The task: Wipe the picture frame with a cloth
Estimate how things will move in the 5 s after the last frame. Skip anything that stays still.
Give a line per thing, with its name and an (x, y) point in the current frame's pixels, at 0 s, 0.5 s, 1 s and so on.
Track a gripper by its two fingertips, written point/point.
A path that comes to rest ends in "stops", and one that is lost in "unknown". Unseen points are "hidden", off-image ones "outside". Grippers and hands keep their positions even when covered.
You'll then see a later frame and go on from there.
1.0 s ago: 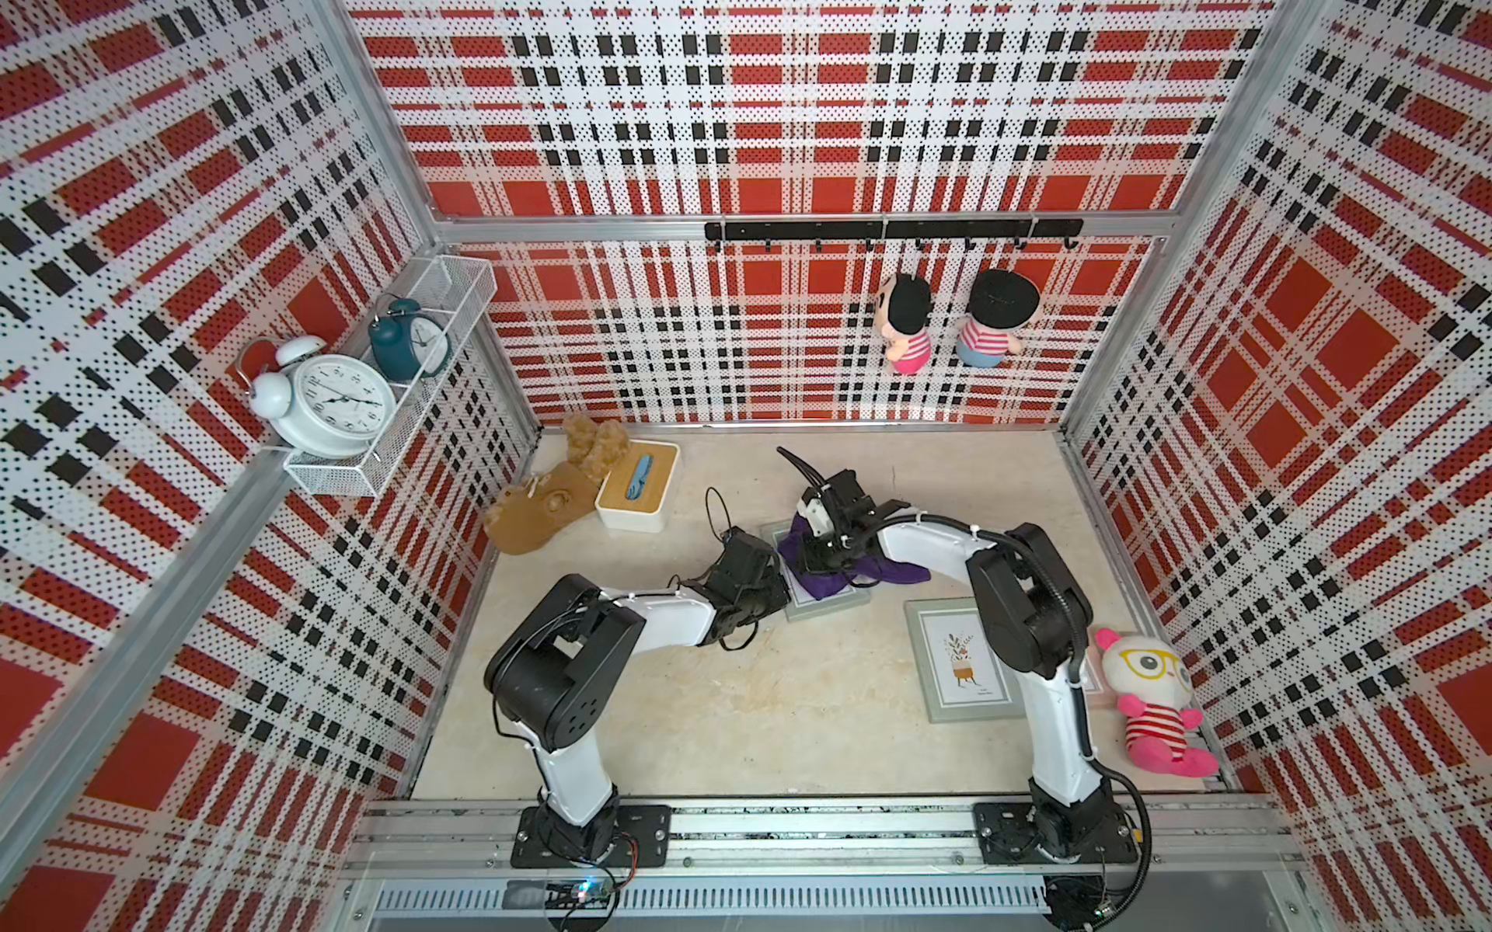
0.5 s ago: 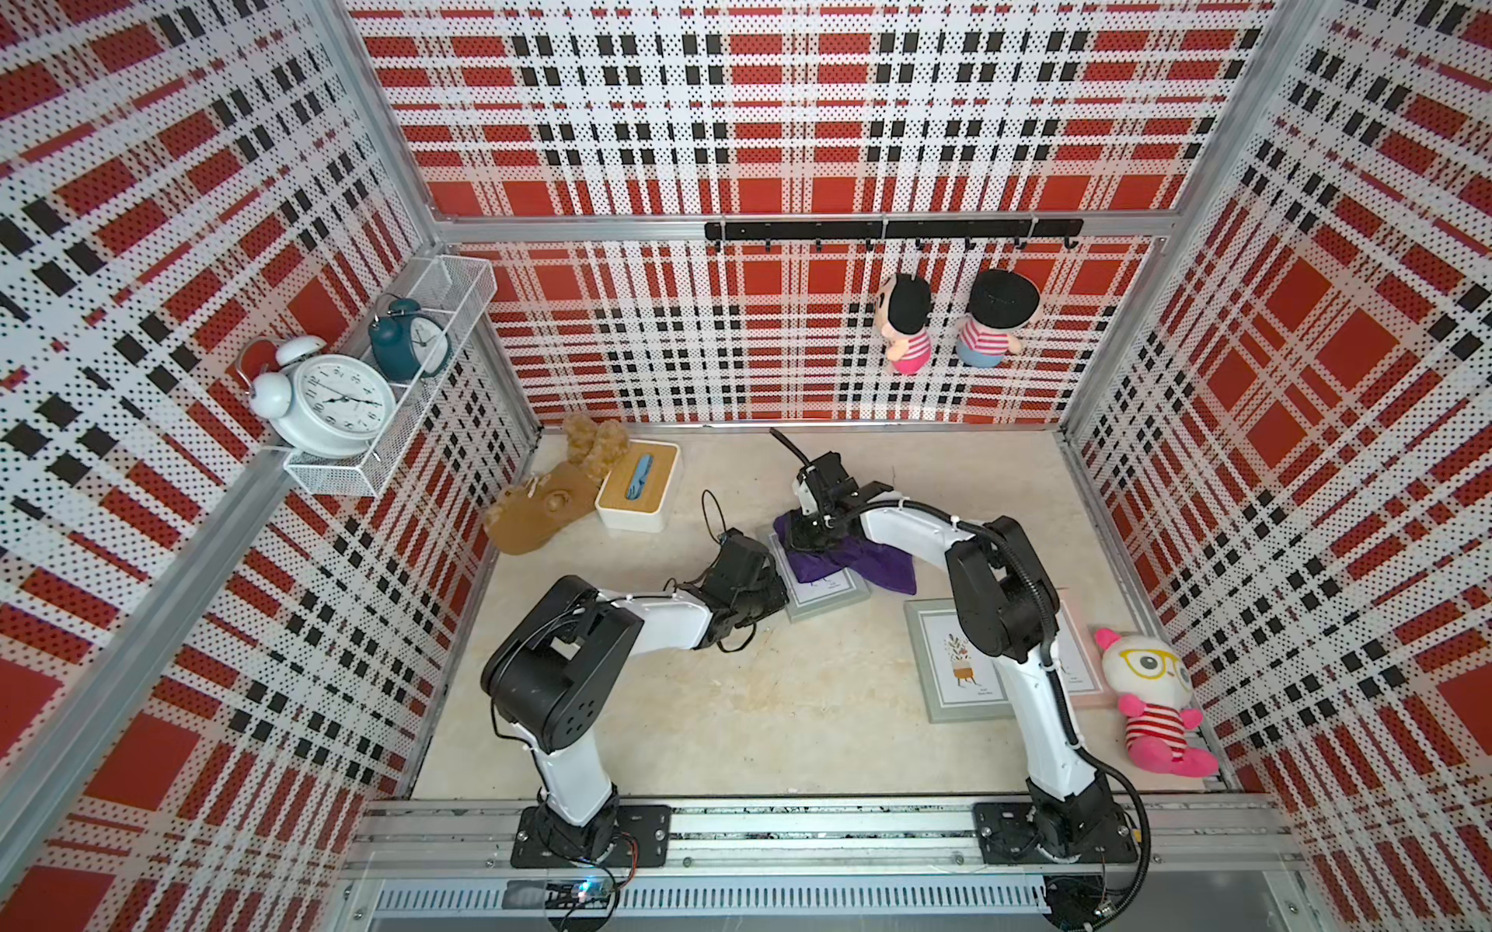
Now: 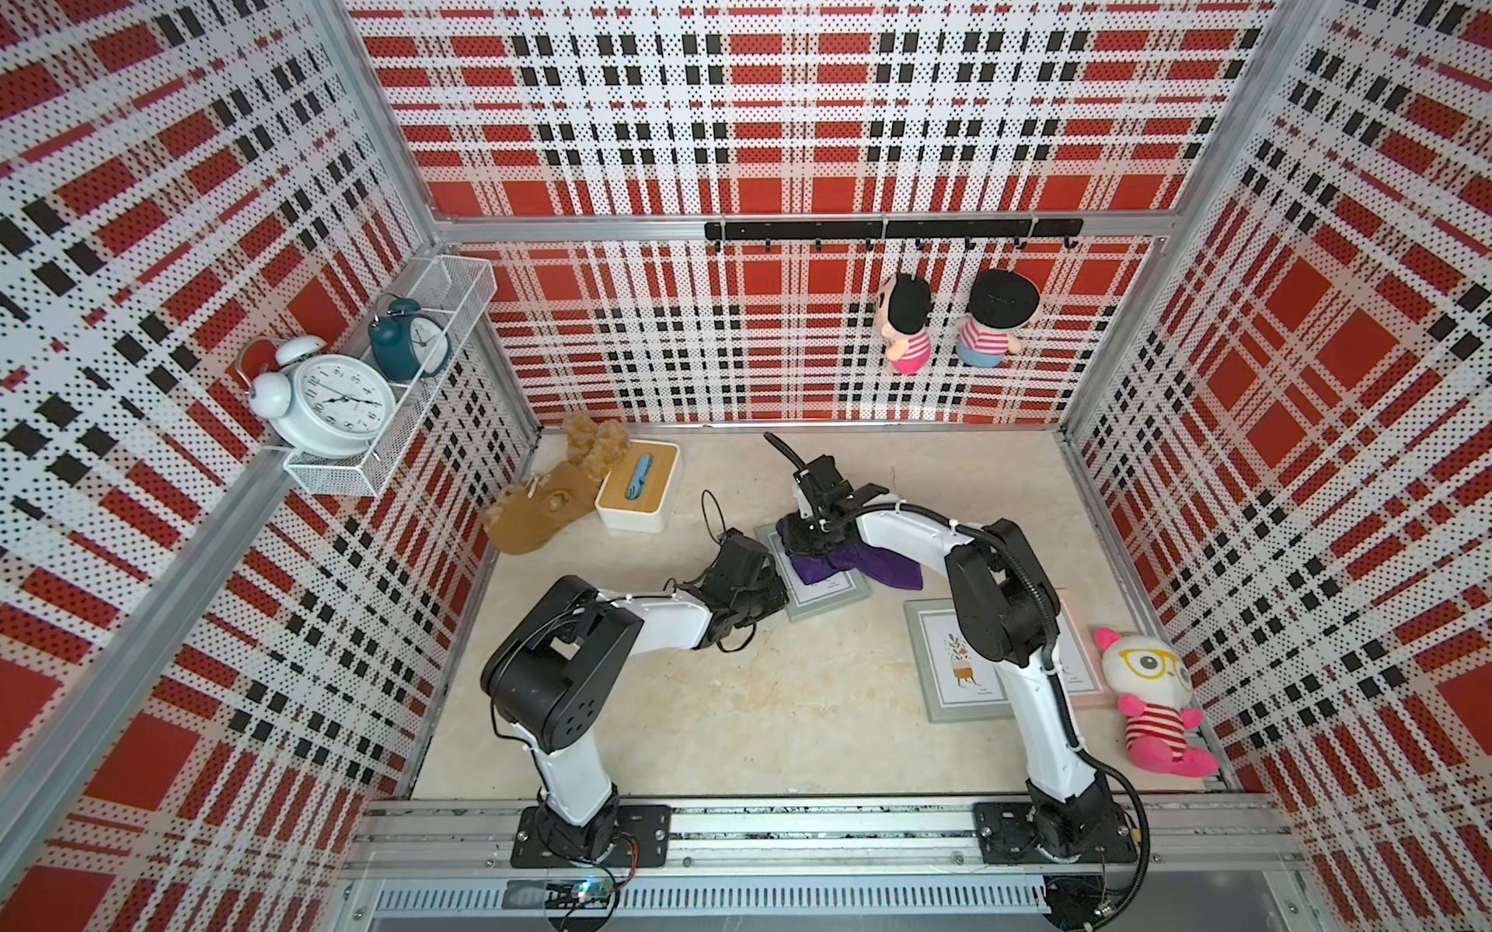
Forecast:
purple cloth: (846, 552) (871, 553) (880, 560) (867, 565) (873, 558) (864, 555) (868, 585) (874, 552) (797, 492) (730, 557) (725, 559)
robot's left gripper: (779, 593)/(785, 590) (779, 593)/(785, 590) (780, 593)/(786, 590) (780, 594)/(786, 591) (780, 594)/(786, 591) (779, 594)/(785, 591) (779, 596)/(785, 593) (782, 572)/(801, 563) (711, 525)/(745, 494) (710, 516)/(730, 480) (705, 519)/(706, 517)
robot's right gripper: (792, 544)/(794, 544) (785, 551)/(787, 550) (829, 554)/(831, 554) (830, 557)/(832, 557) (814, 581)/(816, 581) (809, 564)/(811, 564) (829, 574)/(831, 574) (823, 532)/(826, 531) (794, 463)/(796, 464) (714, 517)/(716, 517) (720, 536)/(739, 526)

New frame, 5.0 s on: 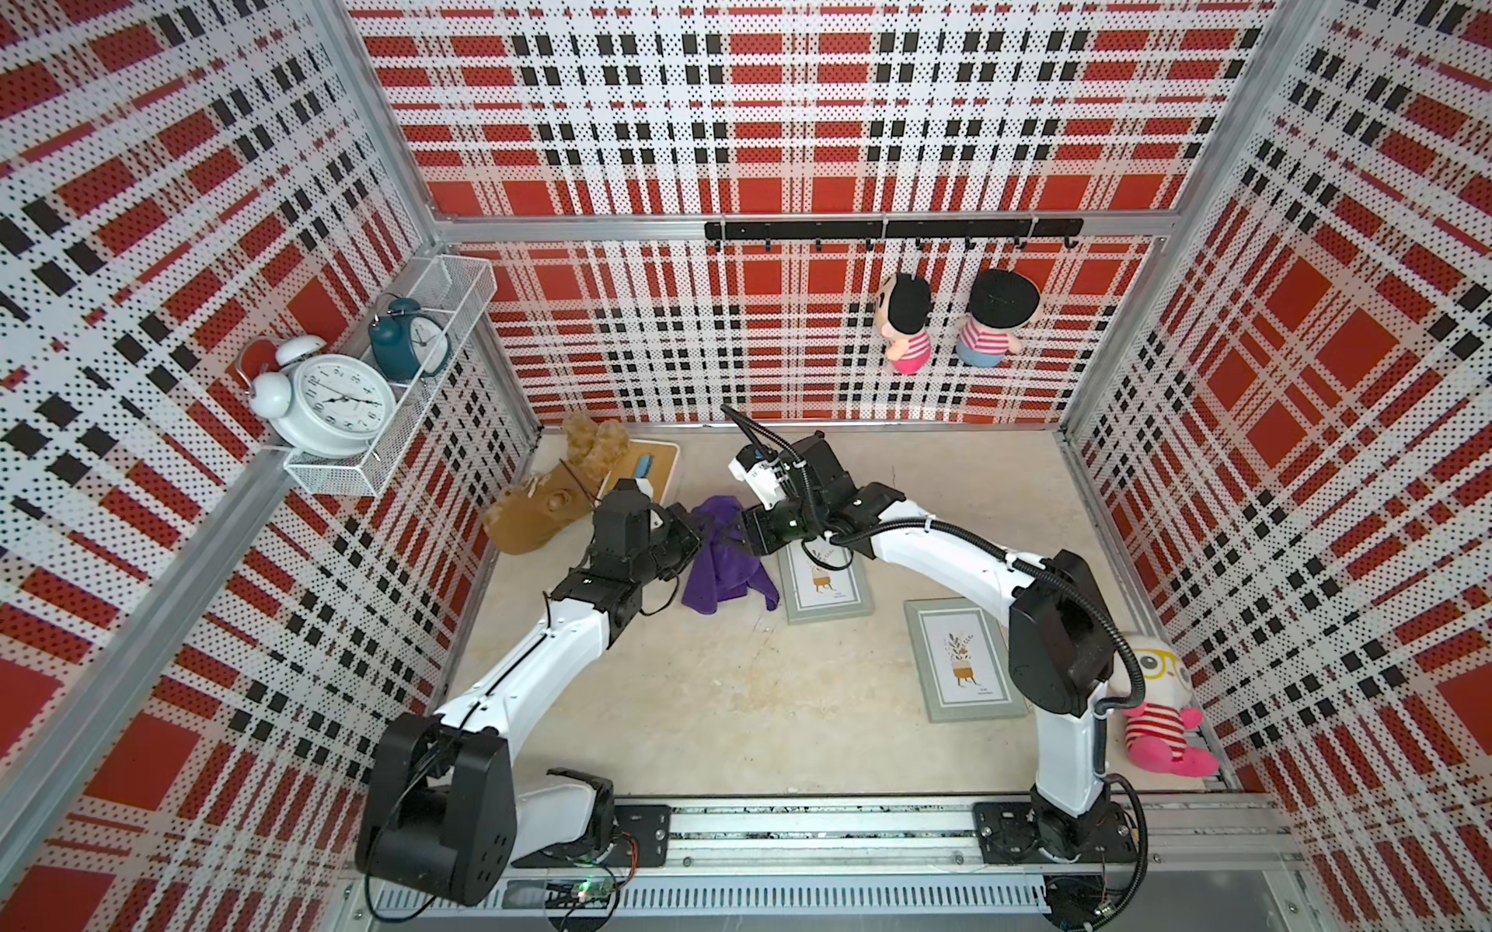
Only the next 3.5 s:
purple cloth: (725, 559) (673, 563) (656, 570) stops
robot's left gripper: (705, 519)/(706, 517) (628, 557)/(660, 523) (529, 539)/(583, 498) (534, 574)/(587, 537) (532, 579)/(588, 547) (545, 579)/(604, 556) (553, 567)/(612, 548) (561, 545)/(620, 529)
robot's right gripper: (720, 536)/(739, 526) (832, 485)/(882, 481) (910, 452)/(972, 461) (1011, 525)/(1075, 546) (992, 561)/(1054, 571) (987, 541)/(1047, 548) (977, 543)/(1035, 545) (974, 535)/(1032, 537)

